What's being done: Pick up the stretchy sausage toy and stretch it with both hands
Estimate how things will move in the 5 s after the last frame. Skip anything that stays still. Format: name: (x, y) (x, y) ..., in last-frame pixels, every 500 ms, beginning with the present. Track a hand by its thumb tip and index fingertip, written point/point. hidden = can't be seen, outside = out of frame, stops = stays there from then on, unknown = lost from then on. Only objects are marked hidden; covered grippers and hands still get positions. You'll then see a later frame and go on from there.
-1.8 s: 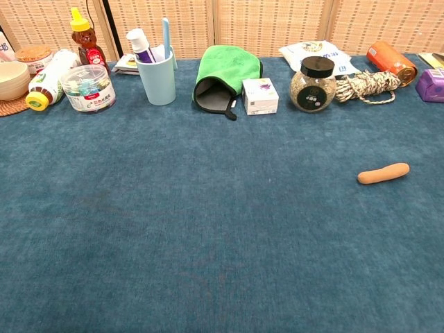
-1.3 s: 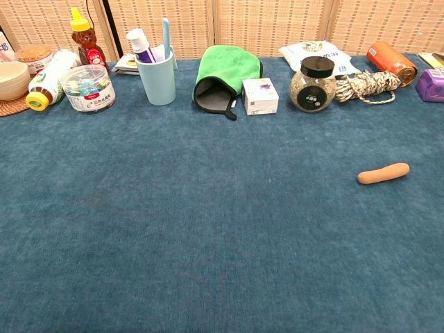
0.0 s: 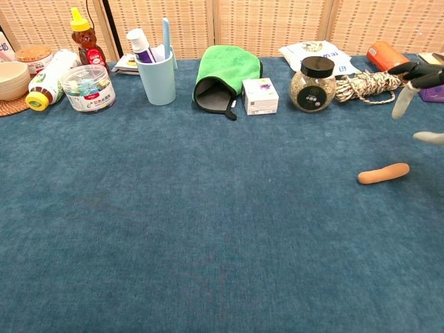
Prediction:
orange stretchy sausage toy: (384, 173) (384, 173) (384, 173) (384, 173) (383, 174) (376, 162) (364, 145) (344, 128) (319, 120) (312, 121) (313, 122)
left robot hand: outside outside outside outside outside outside outside (26, 83)/(76, 60) (111, 104)/(162, 77) (153, 115)/(201, 85) (160, 126)/(215, 72)
right robot hand: (415, 136)/(395, 117) (403, 163)/(386, 147) (403, 173)/(386, 158) (406, 176)/(392, 163) (403, 176)/(392, 165) (396, 165)/(386, 155) (385, 149)/(375, 140) (367, 133)/(356, 123) (343, 124)/(333, 114) (336, 126)/(326, 116) (336, 125)/(326, 115)

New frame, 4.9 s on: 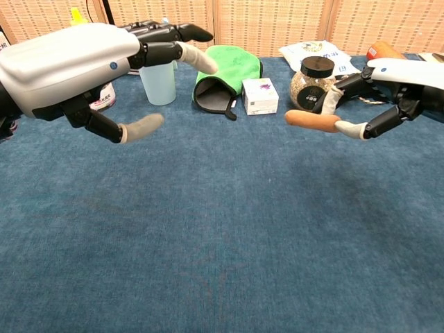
orange stretchy sausage toy: (313, 121) (312, 122) (297, 119) (280, 119) (269, 123) (259, 126) (250, 128) (246, 129) (246, 127) (248, 126) (249, 123)
left robot hand: (162, 118)/(215, 70) (151, 157)/(213, 78) (181, 133)/(223, 95) (208, 132)/(248, 94) (226, 134)/(262, 103) (221, 135)/(249, 109) (223, 139)/(249, 117) (229, 138)/(250, 119) (234, 132)/(249, 120) (236, 128)/(248, 120) (232, 120)/(245, 112)
right robot hand: (336, 125)/(326, 115) (335, 126)/(325, 116) (320, 121)/(309, 112) (304, 121)/(293, 112) (294, 124)/(284, 115) (284, 127)/(273, 119) (275, 129)/(265, 121) (271, 131)/(261, 122) (271, 132)/(261, 123) (272, 134)/(262, 124) (274, 135)/(265, 125)

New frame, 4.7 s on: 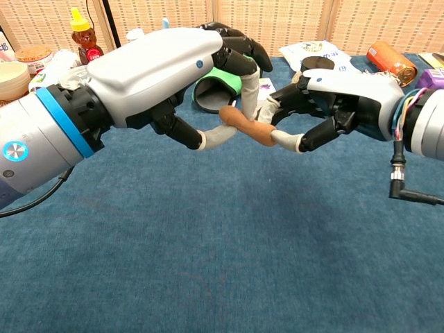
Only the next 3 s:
orange stretchy sausage toy: (248, 127) (249, 120) (251, 113) (255, 104) (257, 89) (248, 86) (240, 89)
left robot hand: (236, 128)/(248, 119) (230, 114)/(242, 107) (221, 99)/(234, 94) (204, 76)/(216, 71) (181, 36)/(193, 31) (126, 8)/(139, 5) (84, 6)/(96, 3)
right robot hand: (273, 135)/(263, 125) (275, 135)/(267, 125) (282, 134)/(274, 124) (302, 131)/(294, 121) (324, 129)/(317, 120) (362, 135)/(355, 128) (383, 141)/(376, 134)

